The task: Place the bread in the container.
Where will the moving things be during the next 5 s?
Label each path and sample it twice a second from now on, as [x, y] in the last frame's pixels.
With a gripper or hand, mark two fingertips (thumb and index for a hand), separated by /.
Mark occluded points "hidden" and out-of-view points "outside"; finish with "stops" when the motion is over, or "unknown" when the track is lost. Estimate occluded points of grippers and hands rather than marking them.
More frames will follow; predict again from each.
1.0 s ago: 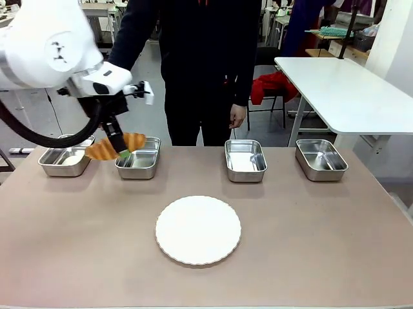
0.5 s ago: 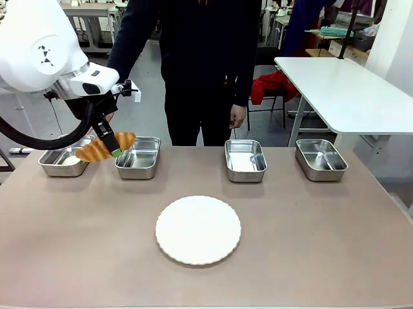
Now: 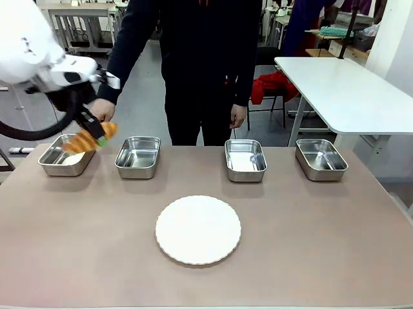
golden croissant: [89, 138] [65, 138] [61, 144] [60, 145] [63, 143] [67, 145] [72, 154] stops
human hand on the left: [94, 124]/[85, 134] [94, 124]/[85, 135] [94, 124]/[83, 135] [94, 124]/[82, 135] [94, 124]/[84, 135] [94, 124]/[84, 135] [94, 124]/[84, 135] [95, 125]/[85, 135] [143, 126]/[143, 130] [167, 124]/[166, 127] [169, 124]/[166, 126]
robot's left gripper: [107, 147]/[102, 142] [81, 142]/[73, 140] [78, 148]/[70, 147] [74, 147]/[65, 146] [82, 143]/[64, 140] [84, 143]/[65, 140] [85, 141]/[64, 138] [85, 141]/[64, 138] [82, 135]/[59, 130] [74, 123]/[46, 117] [77, 142]/[47, 133]

